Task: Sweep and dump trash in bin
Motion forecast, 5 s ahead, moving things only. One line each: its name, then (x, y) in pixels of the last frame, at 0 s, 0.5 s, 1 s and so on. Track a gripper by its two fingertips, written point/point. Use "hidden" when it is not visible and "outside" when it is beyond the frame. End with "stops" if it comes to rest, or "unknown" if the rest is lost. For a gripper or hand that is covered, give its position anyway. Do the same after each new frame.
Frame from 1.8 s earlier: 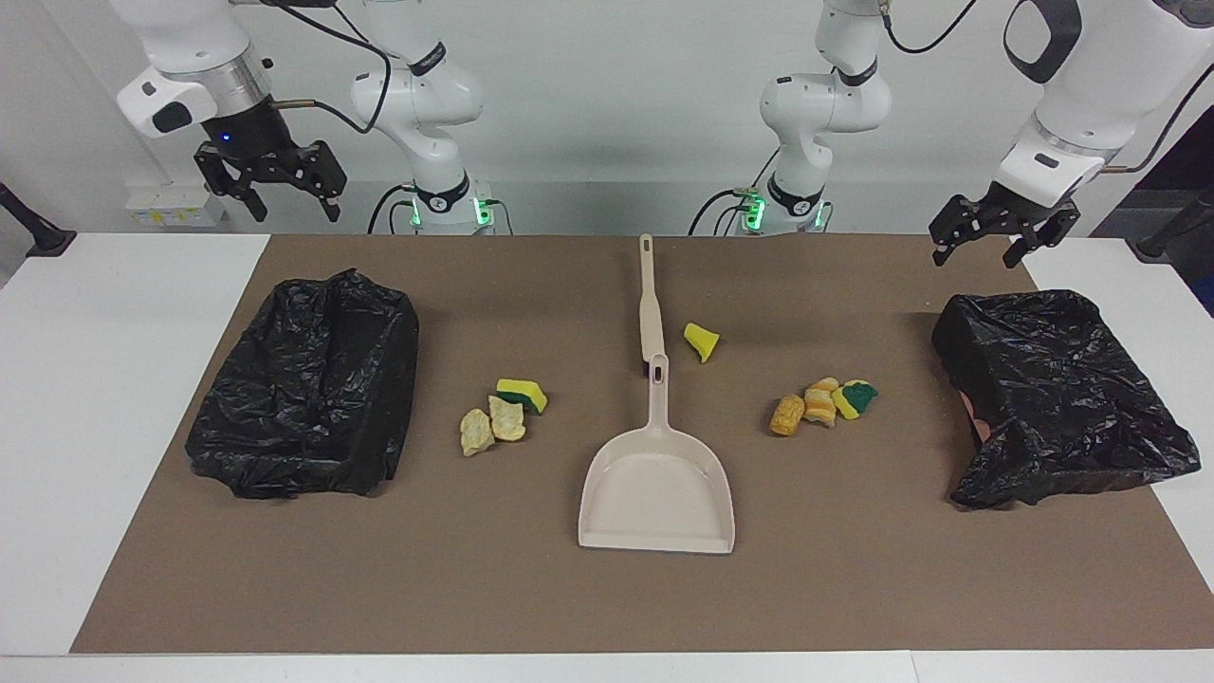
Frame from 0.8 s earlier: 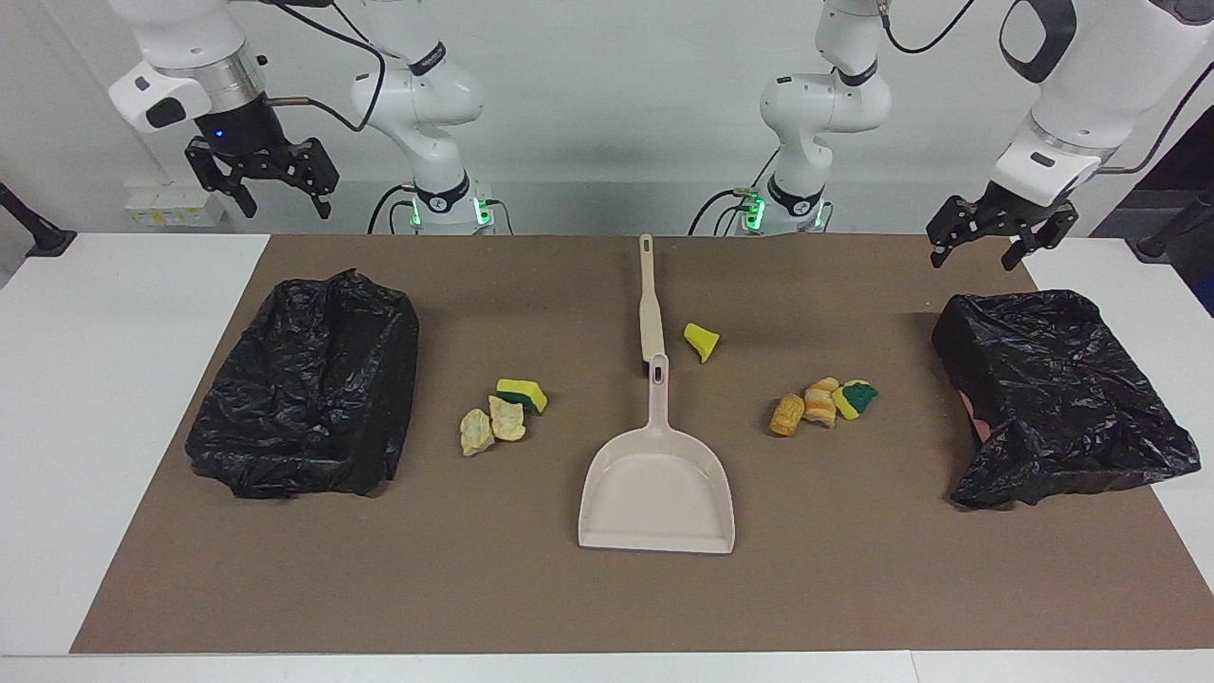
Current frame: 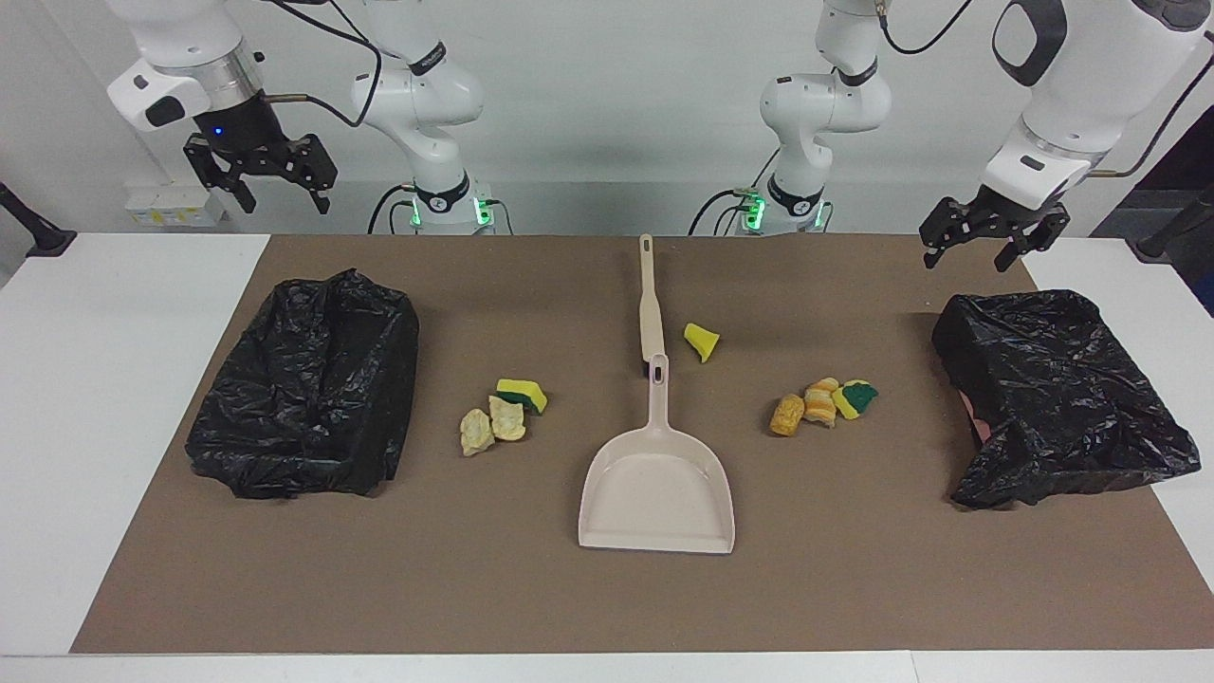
beige hand brush: (651, 307) (651, 307) (651, 307) (651, 307) (651, 307) (651, 307) hidden hidden hidden (708, 331) (788, 357)
yellow sponge piece: (702, 341) (702, 341) (702, 341) (702, 341) (702, 341) (702, 341) (702, 341) (702, 341) (708, 343) (729, 350) (775, 367)
robot's left gripper: (933, 263)/(999, 265) (890, 272)/(954, 278) (793, 277)/(852, 288) (668, 270)/(718, 281) (625, 264)/(670, 272) (622, 264)/(660, 269) (627, 267)/(655, 271) (645, 276)/(657, 277) (657, 276)/(669, 277) (686, 283)/(699, 282) (770, 306)/(783, 306)
robot's right gripper: (253, 208)/(321, 209) (282, 216)/(351, 215) (417, 282)/(481, 282) (507, 326)/(564, 327) (557, 340)/(610, 348) (633, 365)/(686, 371) (644, 373)/(696, 377) (658, 375)/(678, 377) (658, 373)/(671, 374) (634, 382)/(685, 385) (651, 386)/(669, 387)

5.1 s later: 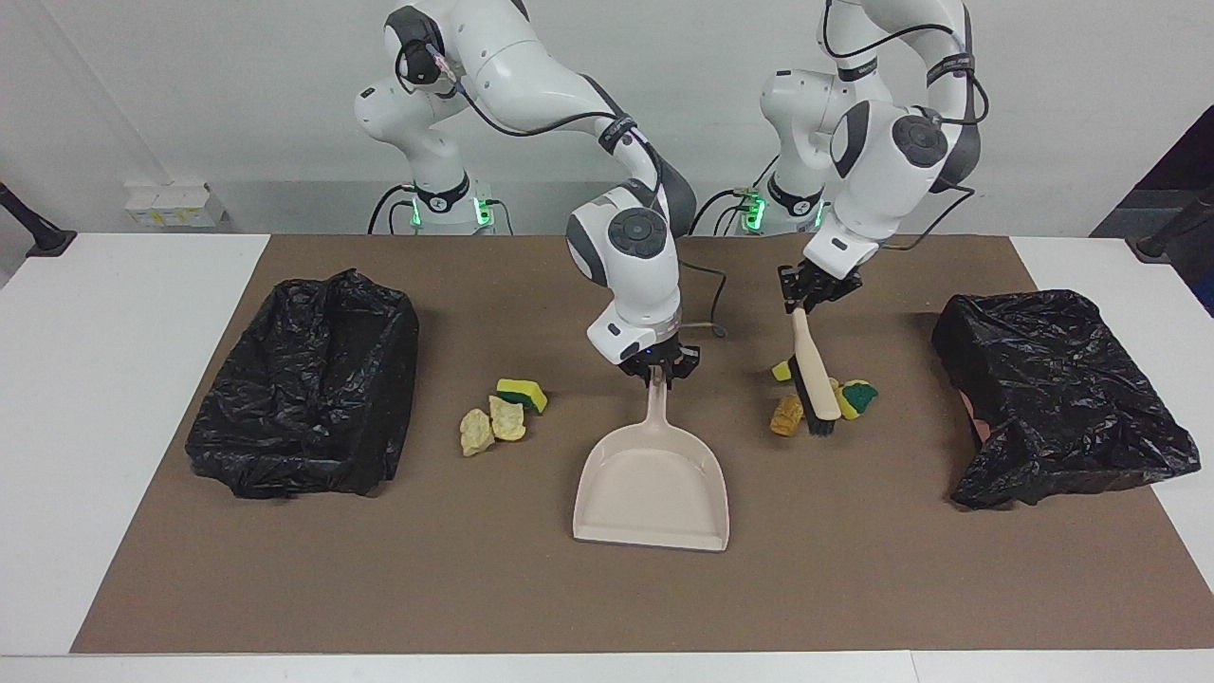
beige dustpan: (653, 472) (661, 456) (672, 395) (677, 375) (683, 372) (685, 372) (685, 372) (680, 375) stops
beige hand brush: (810, 364) (902, 395) (911, 392) (862, 375) (802, 365) (728, 348) (730, 354) (776, 394) (785, 432) (741, 410) (702, 362)
yellow sponge piece: (787, 372) (792, 378) (793, 379) (779, 376) (723, 367) (679, 355) (677, 349) (720, 393) (720, 395) (709, 381) (683, 350)
green and yellow sponge piece: (856, 398) (856, 398) (856, 398) (830, 392) (775, 381) (702, 358) (698, 353) (682, 348) (676, 347) (677, 345) (672, 338)
orange-brown bread roll: (787, 414) (787, 414) (787, 414) (779, 418) (760, 426) (742, 438) (743, 433) (738, 436) (736, 434) (711, 413) (663, 373)
tan pastry piece: (821, 402) (821, 402) (821, 402) (807, 401) (765, 399) (707, 382) (689, 381) (666, 372) (657, 372) (656, 370) (643, 364)
robot's left gripper: (792, 311)/(805, 312) (883, 341)/(898, 342) (901, 342)/(915, 343) (848, 325)/(862, 325) (795, 318)/(809, 319) (733, 303)/(746, 306) (730, 305)/(744, 309) (788, 344)/(803, 349) (819, 392)/(833, 399) (773, 357)/(785, 366) (726, 314)/(738, 321)
robot's right gripper: (650, 385)/(668, 387) (643, 368)/(661, 367) (599, 324)/(613, 313) (588, 331)/(597, 318) (605, 329)/(613, 317) (604, 330)/(612, 318) (603, 330)/(612, 318) (599, 328)/(608, 316) (590, 334)/(599, 322) stops

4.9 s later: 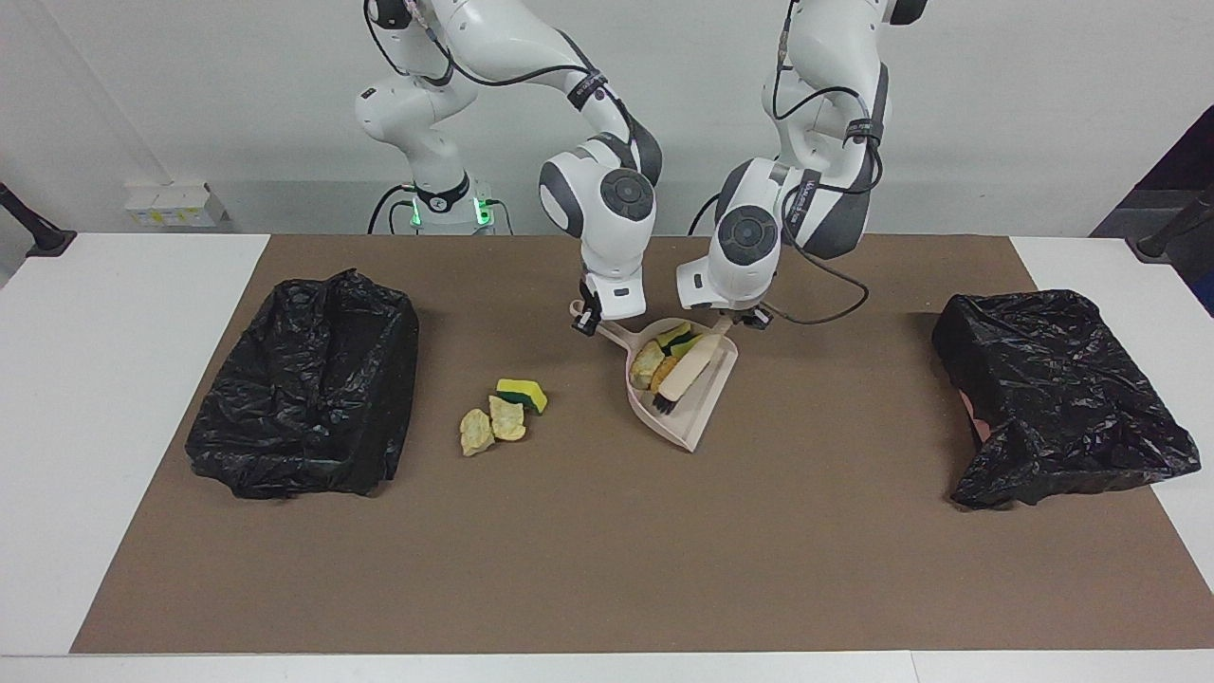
beige dustpan: (675, 378) (657, 376) (609, 371) (468, 353) (328, 344) (286, 342) (290, 313) (298, 262) (416, 297) (552, 374) (639, 441)
beige hand brush: (694, 362) (734, 359) (750, 348) (709, 314) (693, 298) (685, 296) (676, 293) (670, 288) (670, 288) (670, 288) hidden
yellow sponge piece: (685, 349) (676, 352) (637, 350) (502, 331) (366, 323) (347, 324) (372, 324) stops
green and yellow sponge piece: (675, 338) (660, 338) (616, 332) (478, 311) (341, 304) (320, 309) (345, 315) stops
orange-brown bread roll: (666, 372) (654, 380) (610, 380) (466, 360) (332, 352) (328, 362) (364, 370) stops
tan pastry piece: (647, 364) (629, 364) (581, 359) (437, 339) (299, 332) (305, 338) (345, 350) (330, 360) stops
robot's left gripper: (726, 314)/(737, 321) (765, 316)/(778, 323) (757, 291)/(771, 294) (699, 259)/(712, 260) (677, 250)/(689, 250) (677, 251)/(691, 251) (676, 257)/(706, 256) (729, 295)/(774, 291) (827, 311)/(883, 315) (914, 315)/(971, 317) (931, 306)/(986, 305)
robot's right gripper: (589, 333)/(597, 321) (588, 334)/(596, 322) (526, 318)/(537, 305) (372, 295)/(386, 281) (180, 283)/(197, 269) (171, 304)/(181, 287) (159, 284)/(167, 266) (178, 189)/(193, 173) (347, 200)/(367, 192) (537, 263)/(557, 260) (648, 375)/(667, 377)

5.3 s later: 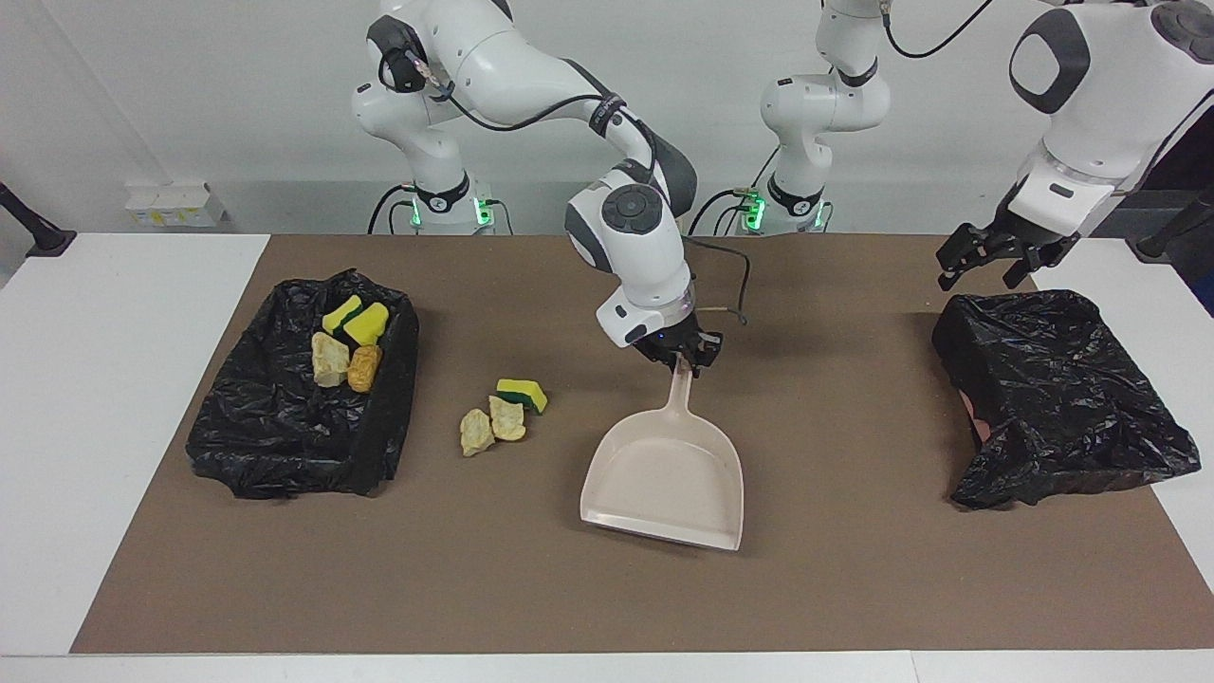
beige dustpan: (666, 469) (676, 453) (677, 448) (677, 448) (677, 448) (677, 448) (677, 448) (686, 455) (740, 480) (784, 486) (809, 458)
robot's left gripper: (948, 284)/(1009, 281) (943, 266)/(1006, 265) (929, 267)/(994, 269) (836, 291)/(898, 302) (716, 339)/(773, 347) (667, 383)/(720, 384) (645, 378)/(689, 377) (661, 382)/(678, 381) (718, 398)/(737, 398) (808, 405)/(828, 412) (883, 403)/(896, 418)
robot's right gripper: (678, 373)/(696, 374) (670, 366)/(689, 366) (582, 342)/(635, 343) (506, 322)/(564, 315) (379, 312)/(443, 303) (364, 302)/(429, 292) (338, 284)/(405, 276) (304, 255)/(373, 251) (304, 227)/(373, 225) (400, 185)/(461, 178) (552, 174)/(604, 173)

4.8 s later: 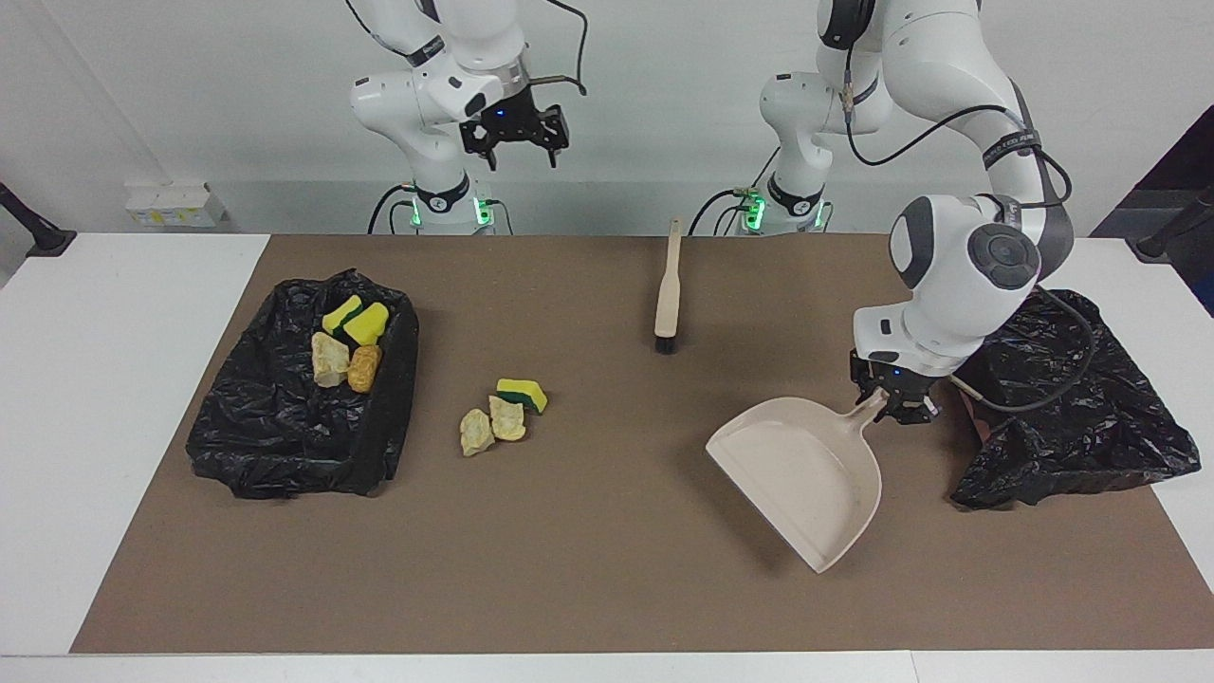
beige dustpan: (804, 472) (812, 438) (807, 422) (803, 415) (802, 415) (794, 411) (741, 401) (684, 392) (658, 384) stops
beige hand brush: (670, 288) (670, 288) (670, 288) (670, 288) (664, 289) (642, 287) (546, 315) (447, 362) (481, 368) (546, 349) (574, 330)
yellow sponge with green pad: (520, 395) (520, 395) (520, 395) (520, 395) (520, 395) (520, 395) (520, 395) (520, 395) (533, 385) (582, 358) (631, 341)
pale pastry piece: (476, 433) (476, 433) (476, 433) (476, 433) (476, 433) (476, 433) (476, 433) (476, 433) (499, 430) (567, 407) (612, 385)
pale pastry piece: (506, 417) (506, 417) (506, 417) (506, 417) (506, 417) (506, 417) (506, 417) (506, 417) (528, 409) (588, 383) (628, 363)
robot's left gripper: (865, 404)/(880, 418) (900, 395)/(909, 412) (884, 390)/(892, 405) (881, 390)/(888, 405) (880, 389)/(887, 405) (872, 385)/(879, 400) (811, 370)/(818, 385) (754, 354)/(762, 368) (719, 338)/(728, 350) (721, 338)/(729, 351) (727, 347)/(735, 360)
robot's right gripper: (498, 167)/(554, 164) (635, 217)/(681, 224) (667, 252)/(709, 261) (658, 249)/(700, 258) (663, 253)/(690, 259) (657, 243)/(669, 246) (544, 271)/(558, 274) (426, 308)/(442, 308) (466, 321)/(480, 321) (534, 301)/(547, 298) (572, 274)/(585, 270)

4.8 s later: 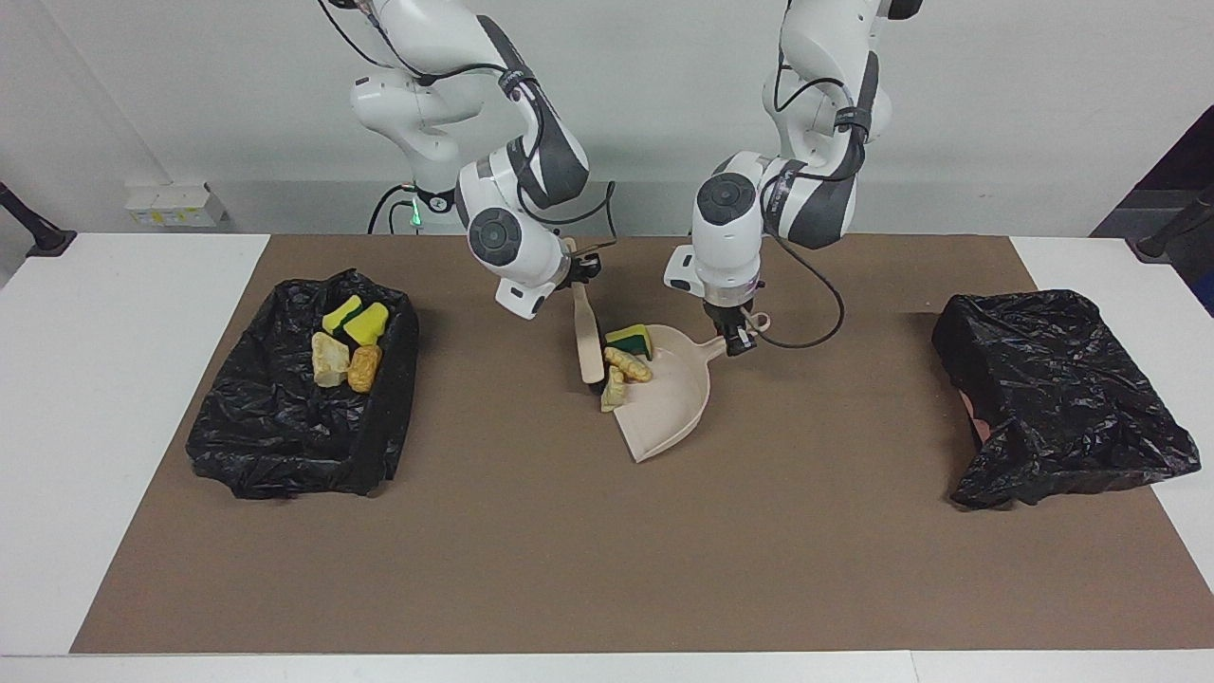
beige dustpan: (660, 385) (659, 385) (671, 388) (723, 388) (822, 381) (921, 371) (1036, 343) (1098, 353) (1153, 360) (1181, 350) (1129, 353)
beige hand brush: (586, 332) (550, 325) (532, 317) (557, 299) (598, 283) (616, 292) stops
yellow sponge with green pad: (630, 341) (632, 340) (648, 340) (702, 334) (798, 326) (896, 317) (1004, 294) (1046, 307) (1074, 325) (1068, 348) (1068, 353)
pale pastry piece: (613, 387) (611, 382) (625, 380) (680, 378) (782, 374) (881, 365) (995, 341) (1026, 366) (1044, 390) (1032, 397) (1032, 397)
pale pastry piece: (628, 364) (629, 362) (644, 360) (696, 356) (792, 351) (890, 342) (1001, 317) (1047, 333) (1082, 357) (1084, 387) (1079, 389)
robot's left gripper: (724, 341)/(733, 354) (735, 360)/(742, 373) (740, 368)/(745, 383) (794, 371)/(800, 387) (908, 369)/(915, 386) (1010, 355)/(1018, 372) (1129, 321)/(1139, 336) (1190, 310)/(1202, 325) outside outside outside
robot's right gripper: (571, 284)/(584, 280) (530, 256)/(544, 253) (517, 274)/(531, 273) (558, 245)/(571, 245) (588, 242)/(601, 242) (608, 255)/(621, 255) (606, 260)/(638, 259) (562, 281)/(612, 282) (497, 276)/(553, 282) (344, 268)/(409, 270) (276, 238)/(343, 242)

